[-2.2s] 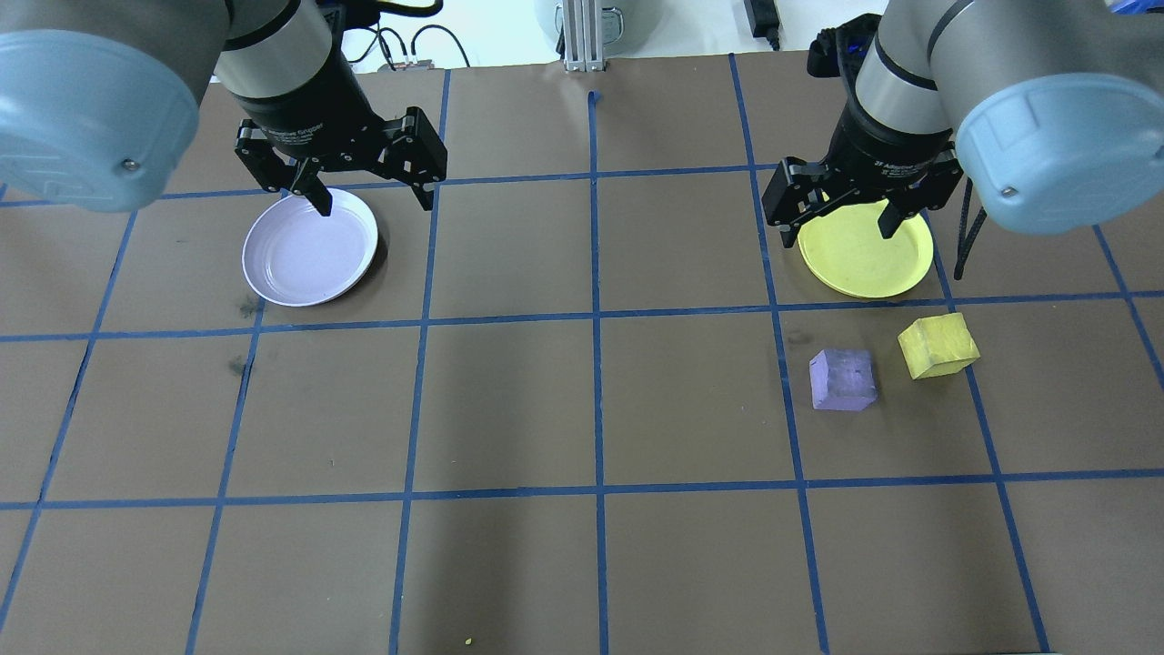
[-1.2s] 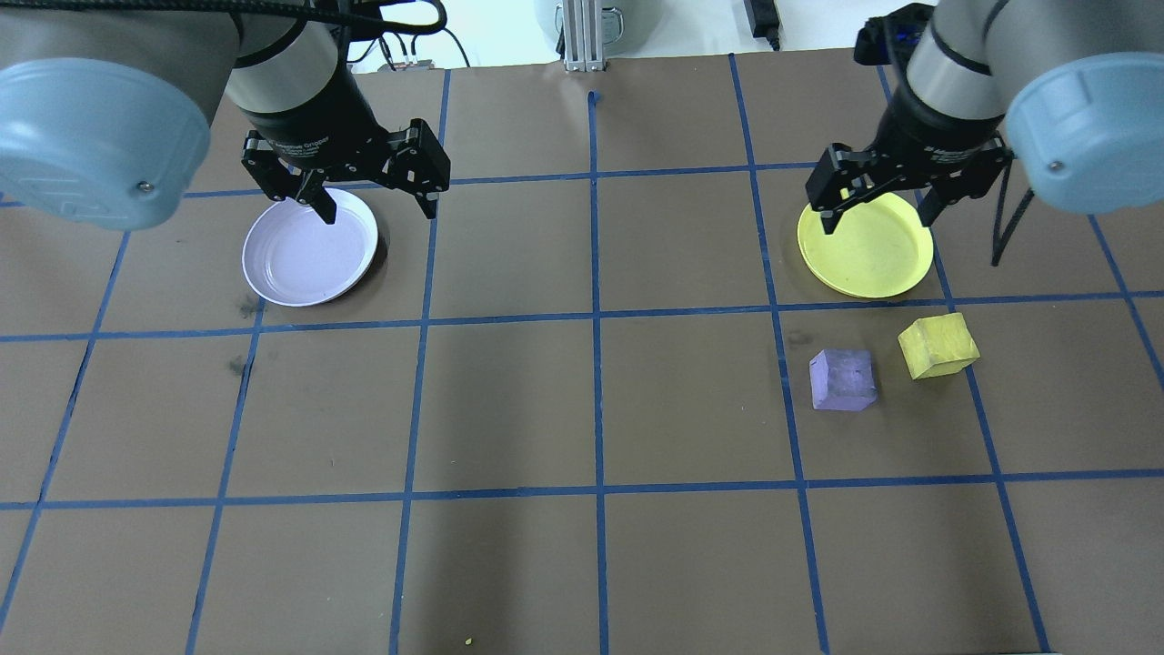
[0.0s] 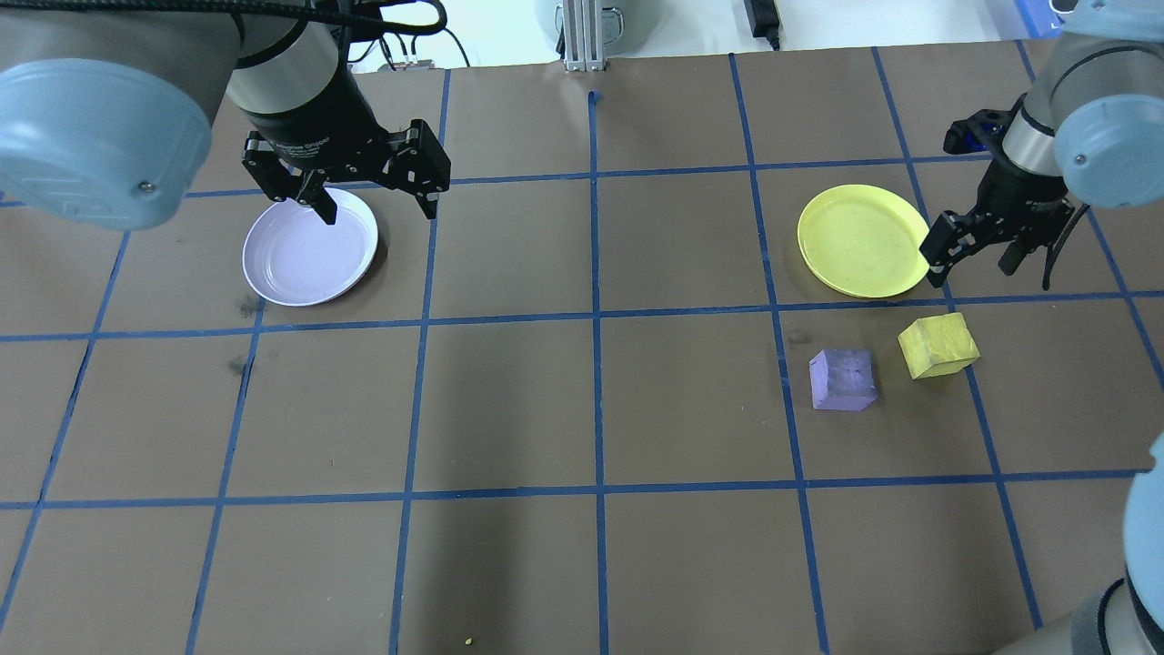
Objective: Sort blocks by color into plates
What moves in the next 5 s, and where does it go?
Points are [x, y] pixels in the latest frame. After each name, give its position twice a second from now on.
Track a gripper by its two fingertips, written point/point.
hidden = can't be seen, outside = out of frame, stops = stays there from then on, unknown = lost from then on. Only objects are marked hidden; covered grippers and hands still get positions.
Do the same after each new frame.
yellow block: [939, 346] [939, 346] [939, 346] [939, 346] [941, 338] [943, 269] [907, 237] [880, 238] [863, 244] stops
robot's right gripper: [937, 282]/[1005, 271] [928, 322]/[993, 311] [918, 332]/[981, 321] [933, 344]/[940, 343] [940, 337]/[940, 337] [947, 254]/[947, 254] [903, 233]/[903, 233] [847, 232]/[906, 219] [850, 237]/[910, 225] [858, 268]/[928, 266] [834, 340]/[907, 350]

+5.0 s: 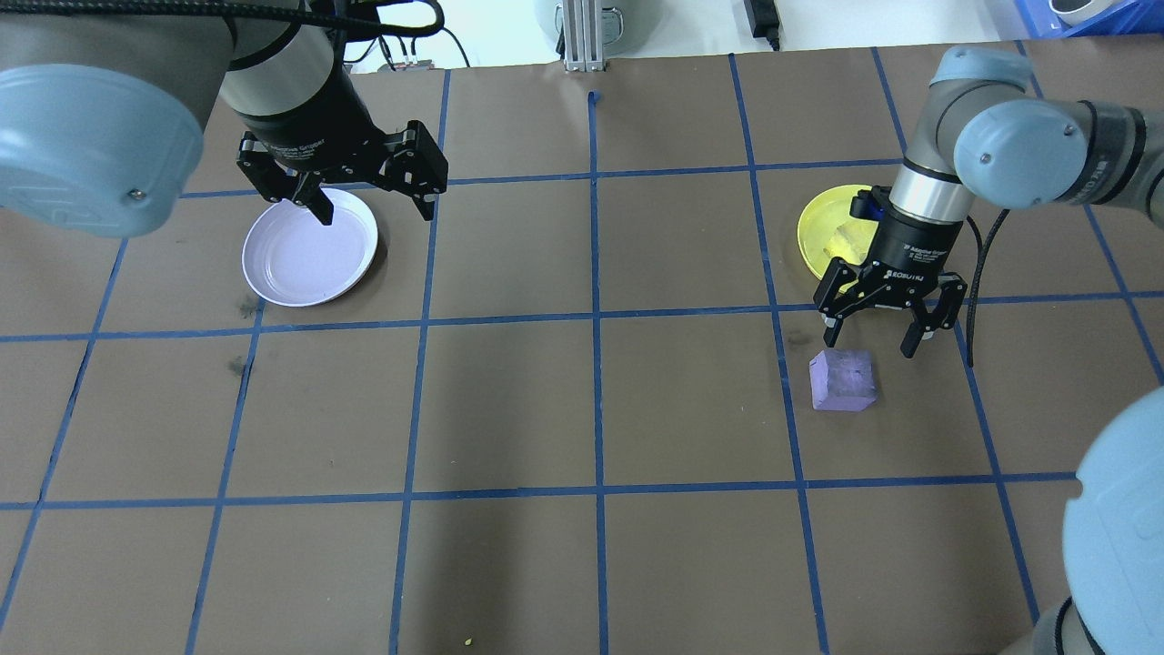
purple block: [842, 380] [842, 380] [844, 379] [846, 360] [776, 334] [604, 320] [523, 341] [513, 353] stops
robot's left gripper: [333, 216]/[427, 211] [332, 215]/[425, 210] [329, 215]/[424, 209] [329, 215]/[424, 210] [328, 214]/[422, 209] [322, 211]/[417, 207] [303, 207]/[400, 206] [293, 206]/[390, 205] [298, 204]/[393, 202] [324, 203]/[414, 200] [394, 242]/[473, 234]
robot's right gripper: [834, 340]/[907, 350] [817, 374]/[887, 384] [838, 396]/[838, 396] [840, 371]/[840, 371] [765, 320]/[765, 320] [592, 328]/[592, 328] [487, 332]/[542, 359] [486, 331]/[548, 358] [512, 284]/[578, 312] [643, 234]/[719, 248] [783, 209]/[868, 201]

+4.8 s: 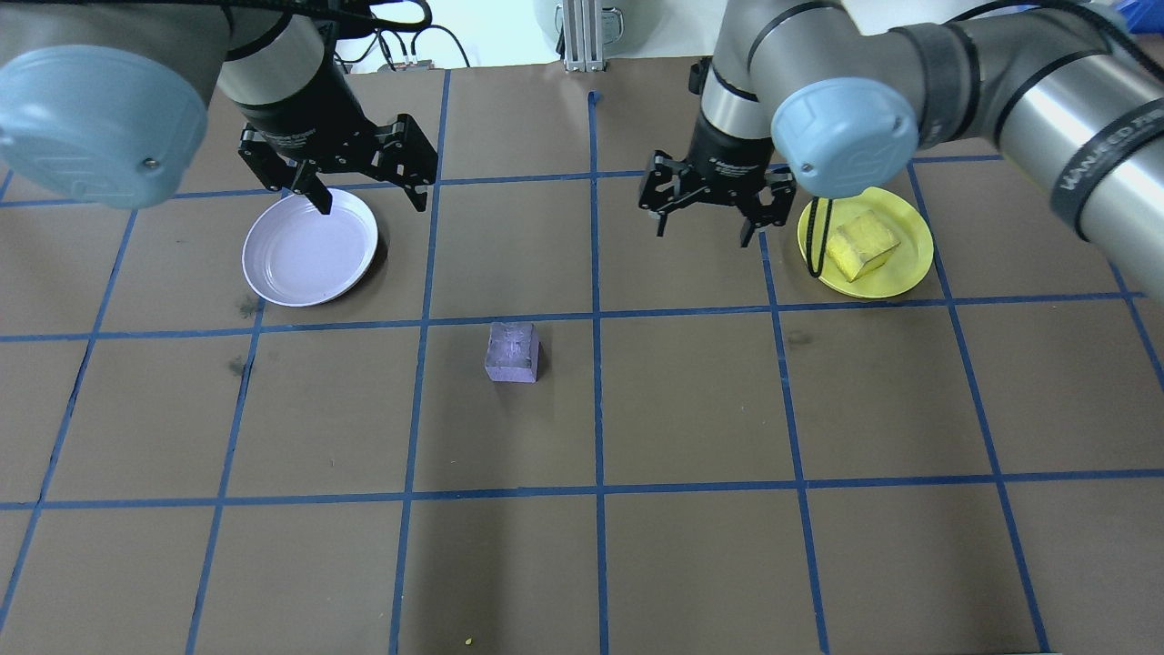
purple block: [513, 353] [513, 353] [513, 353] [513, 353] [513, 353] [513, 353] [513, 353] [499, 356] [440, 340] [393, 292] [334, 238]
robot's left gripper: [357, 221]/[441, 216] [446, 264]/[522, 259] [467, 317]/[538, 316] [471, 337]/[539, 336] [473, 347]/[540, 347] [482, 351]/[541, 350] [496, 352]/[538, 352] [505, 361]/[516, 362] [433, 338]/[444, 338] [336, 232]/[349, 233] [303, 218]/[320, 218]
robot's right gripper: [720, 222]/[801, 222] [824, 203]/[914, 191] [837, 194]/[931, 183] stops

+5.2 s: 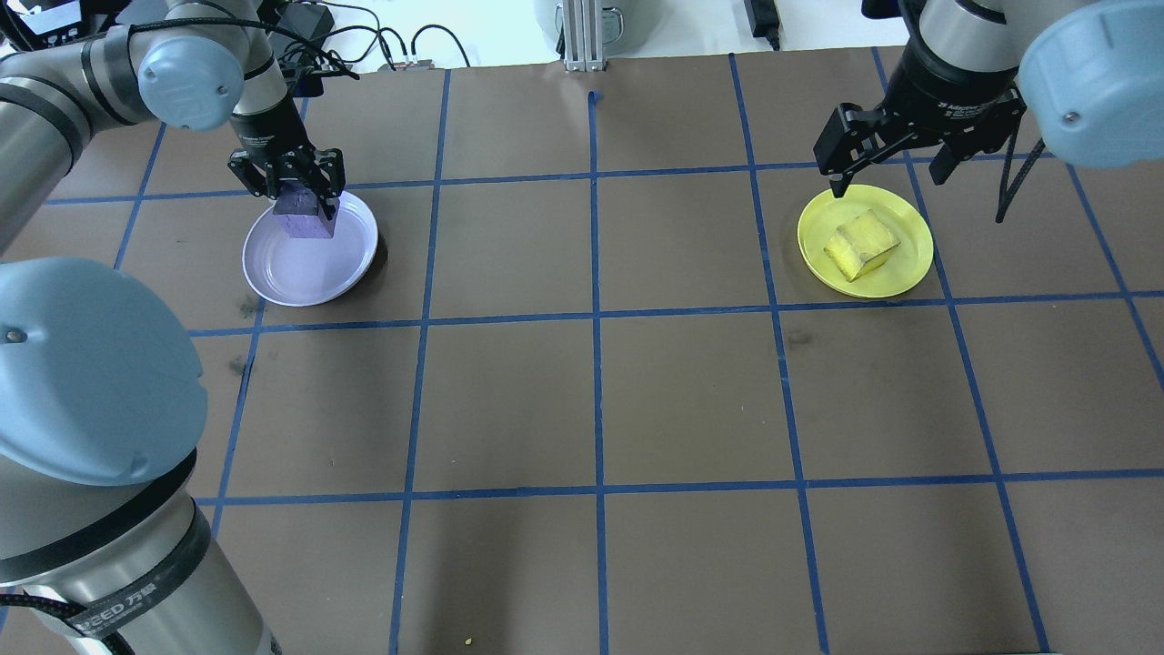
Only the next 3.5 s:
robot's left gripper: [306, 217]/[322, 217] [298, 213]/[321, 213] [280, 221]/[338, 221] [267, 223]/[326, 222] [248, 214]/[312, 211] [245, 172]/[327, 169] [238, 192]/[331, 187] [239, 198]/[332, 192]

